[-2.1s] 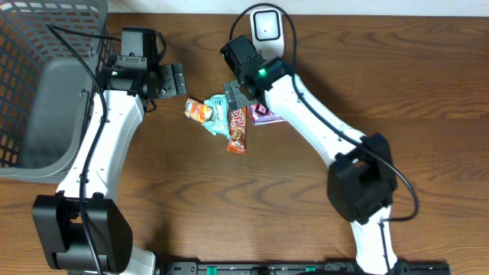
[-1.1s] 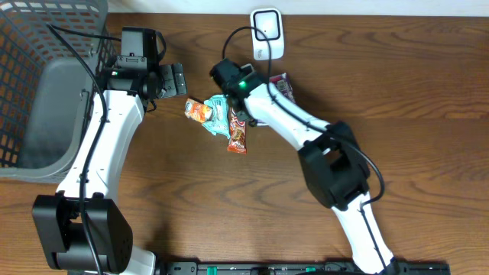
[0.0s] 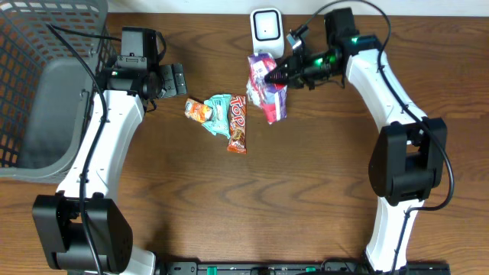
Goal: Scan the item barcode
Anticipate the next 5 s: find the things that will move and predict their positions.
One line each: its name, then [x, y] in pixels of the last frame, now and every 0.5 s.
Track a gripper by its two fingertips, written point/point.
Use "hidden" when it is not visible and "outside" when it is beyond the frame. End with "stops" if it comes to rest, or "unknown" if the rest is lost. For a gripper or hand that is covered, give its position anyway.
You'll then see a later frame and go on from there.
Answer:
purple and red packet: [267, 87] [267, 103] [277, 103] [279, 103] [279, 103] [278, 104] [278, 78] [278, 38] [274, 26] [269, 17] [266, 9]
right gripper: [267, 76]/[266, 80] [271, 92]/[271, 96] [299, 84]/[300, 89] [312, 77]/[314, 84] [297, 79]/[299, 87] [287, 90]/[289, 96] [289, 70]/[291, 76] [292, 34]/[295, 41] [287, 25]/[288, 33] [281, 20]/[280, 30] [277, 15]/[273, 27]

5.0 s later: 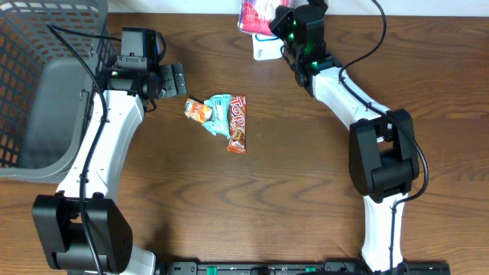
purple and red packet: [265, 9] [279, 13] [322, 27] [401, 55] [431, 81] [431, 81] [431, 79] [439, 75] stops
right gripper: [276, 15]/[272, 27] [291, 16]/[287, 27] [334, 26]/[331, 37] [412, 48]/[413, 60] [441, 58]/[448, 86] [419, 76]/[425, 90] [410, 82]/[414, 95] [417, 64]/[422, 75] [376, 47]/[377, 59] [307, 62]/[309, 70] [274, 73]/[276, 78]

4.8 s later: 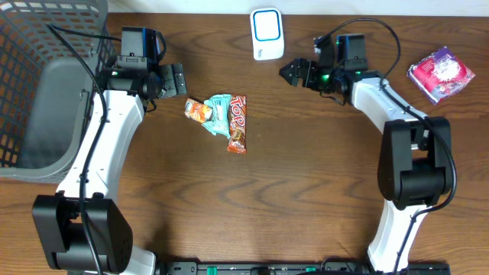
right gripper: [281, 70]/[283, 76] [264, 77]/[265, 82] [251, 80]/[252, 86] [240, 85]/[241, 91] [232, 89]/[235, 95] [236, 93]/[238, 99] [246, 91]/[247, 103] [246, 94]/[247, 110] [236, 100]/[240, 120] [231, 105]/[235, 125] [228, 108]/[232, 128]

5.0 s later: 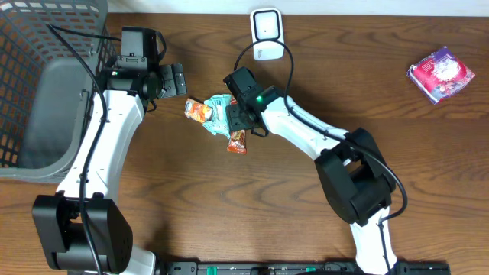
red-orange candy bar: [238, 125] [243, 124] [258, 122] [261, 120] [261, 120] [260, 111] [263, 70] [275, 32] [337, 30] [400, 29] [463, 89]
right gripper: [228, 108]/[232, 128] [233, 111]/[238, 128] [248, 111]/[251, 126] [251, 109]/[254, 125] [252, 109]/[254, 125] [252, 102]/[255, 117] [256, 65]/[259, 79] [270, 30]/[271, 44] [328, 28]/[329, 41] [386, 27]/[387, 38] [451, 70]/[455, 82]

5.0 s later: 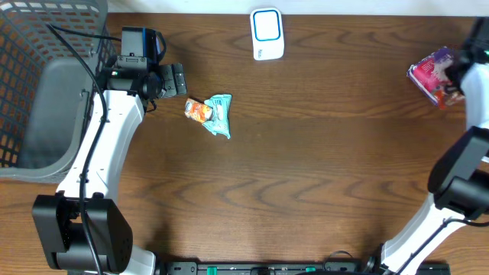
purple and red packet: [441, 75] [441, 75] [438, 69] [436, 63] stops
red-orange candy bar: [463, 89] [457, 111] [446, 102] [435, 93] stops
right gripper: [451, 70]/[455, 82] [449, 96]/[455, 108] [442, 89]/[449, 104] [435, 81]/[442, 99] [445, 75]/[452, 97] [459, 70]/[466, 95] [427, 50]/[432, 65] [352, 49]/[355, 60] [295, 53]/[297, 66] [278, 58]/[279, 75] [260, 63]/[260, 84]

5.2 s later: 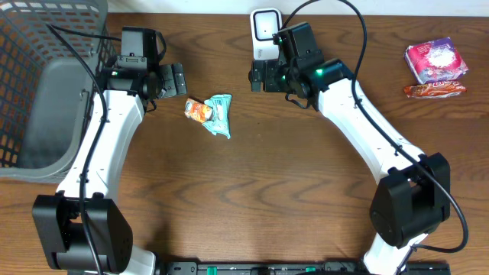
teal packet: [218, 115] [218, 115] [218, 115] [218, 115] [218, 115] [220, 115] [227, 112] [245, 104] [252, 104] [255, 106] [258, 105]
right gripper: [253, 65]/[253, 88] [252, 65]/[252, 88] [241, 79]/[243, 101] [227, 89]/[230, 111] [212, 98]/[215, 119] [217, 109]/[220, 127] [227, 108]/[229, 121] [246, 99]/[247, 104] [253, 98]/[256, 103] [255, 97]/[258, 103] [259, 96]/[261, 102]

